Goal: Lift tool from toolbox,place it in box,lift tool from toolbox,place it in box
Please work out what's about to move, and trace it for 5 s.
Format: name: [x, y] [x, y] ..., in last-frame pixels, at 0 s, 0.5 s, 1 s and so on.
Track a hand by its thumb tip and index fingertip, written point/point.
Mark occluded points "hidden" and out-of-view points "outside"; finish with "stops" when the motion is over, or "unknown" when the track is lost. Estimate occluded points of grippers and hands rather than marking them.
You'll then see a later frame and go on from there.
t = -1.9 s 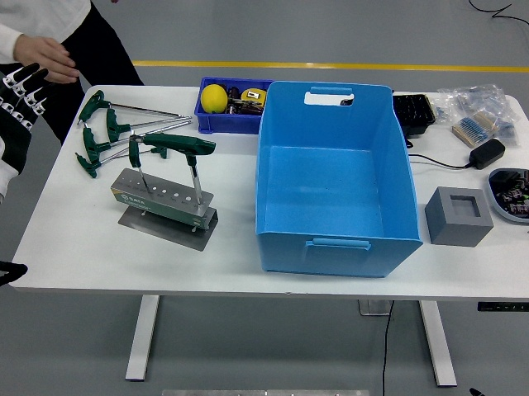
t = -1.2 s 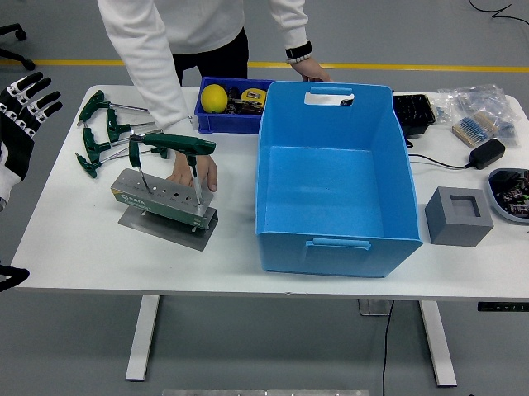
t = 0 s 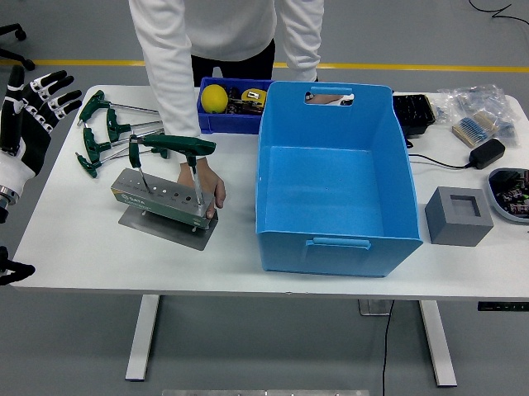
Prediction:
white and black robot hand: [18, 68]/[65, 73] [164, 73]/[169, 44] [190, 139]/[185, 91] [204, 169]/[193, 118] [210, 172]/[196, 130] [209, 173]/[188, 137] [212, 172]/[185, 137] [212, 172]/[184, 138] [214, 171]/[182, 139] [216, 167]/[180, 139] [219, 167]/[182, 141]

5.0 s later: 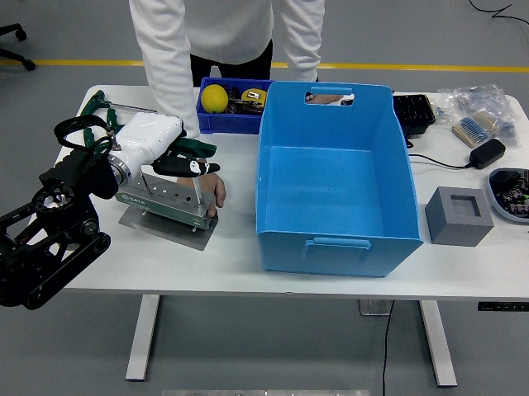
large green T-handle hex key: [186, 163] [186, 155] [187, 133] [187, 102] [254, 88] [321, 166] [336, 184] [282, 189] [267, 178] stops
white and black robot hand: [219, 167]/[182, 141] [207, 151]/[181, 130] [205, 123]/[178, 99] [204, 90]/[175, 64] [273, 76]/[241, 42] [340, 167]/[320, 131] [353, 184]/[338, 149] [368, 191]/[372, 142] [365, 157]/[368, 102] [229, 120]/[221, 71] [205, 151]/[196, 112]
human hand on the left: [221, 206]/[211, 216] [220, 204]/[212, 216] [221, 201]/[218, 215] [218, 198]/[217, 215] [170, 130]/[163, 150] [102, 77]/[99, 89] [96, 67]/[99, 76] [113, 61]/[119, 68] [133, 51]/[139, 59] [136, 64]/[121, 79] [170, 148]/[153, 154]
human hand on the right: [308, 101]/[339, 101] [308, 101]/[339, 101] [308, 101]/[339, 101] [308, 101]/[339, 101] [298, 69]/[306, 76] [247, 24]/[249, 31] [231, 14]/[231, 21] [254, 23]/[255, 31] [290, 39]/[291, 45] [277, 49]/[288, 66] [255, 120]/[279, 136]

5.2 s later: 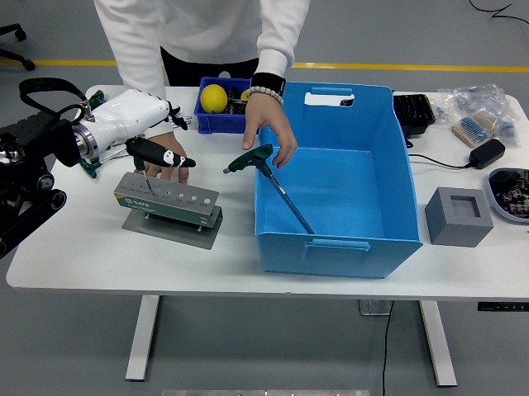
large green T-handle hex key: [267, 178] [267, 178] [316, 153] [337, 159] [343, 171] [350, 177] [346, 178] stops
small green T-handle hex key: [142, 164] [142, 164] [142, 164] [141, 165] [138, 166] [139, 165] [146, 159] [150, 147] [182, 114] [251, 102] [301, 173]
white and black robot hand: [195, 163]/[186, 129] [180, 187]/[167, 159] [171, 195]/[152, 171] [168, 199]/[144, 178] [166, 199]/[137, 179] [166, 197]/[135, 175] [170, 191]/[139, 168] [169, 166]/[142, 146] [198, 120]/[169, 108] [268, 103]/[230, 94] [306, 191]/[291, 164]
human hand on the left: [184, 181]/[165, 184] [180, 181]/[167, 189] [180, 181]/[164, 189] [180, 181]/[163, 189] [179, 181]/[160, 187] [176, 179]/[159, 185] [172, 176]/[159, 184] [174, 172]/[162, 184] [174, 169]/[161, 182] [145, 136]/[134, 154] [55, 42]/[51, 50]
human hand on the right: [246, 148]/[275, 163] [252, 150]/[269, 161] [320, 117]/[333, 129] [339, 121]/[348, 131] [335, 134]/[348, 142] [329, 113]/[341, 124] [310, 61]/[314, 70] [299, 46]/[301, 52] [290, 31]/[289, 36] [273, 10]/[265, 12] [278, 7]/[271, 8]

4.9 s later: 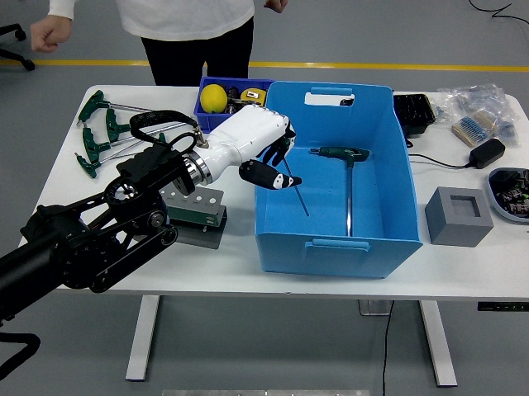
small green T-handle hex key: [288, 169] [331, 196] [303, 233] stops
white and black robot hand: [301, 181]/[275, 164] [317, 212]/[331, 151] [279, 151]/[278, 90] [167, 61]/[162, 47] [103, 69]/[128, 73] [74, 84]/[106, 90] [62, 91]/[101, 93] [54, 97]/[92, 101] [39, 95]/[78, 98] [30, 94]/[71, 97] [30, 97]/[70, 98]
human hand on the left: [55, 42]/[51, 50] outside outside [107, 8]/[103, 16] outside outside outside outside outside outside outside
human hand on the right: [273, 6]/[266, 7] [277, 10]/[272, 11] [217, 7]/[222, 12] outside outside outside outside outside outside outside outside

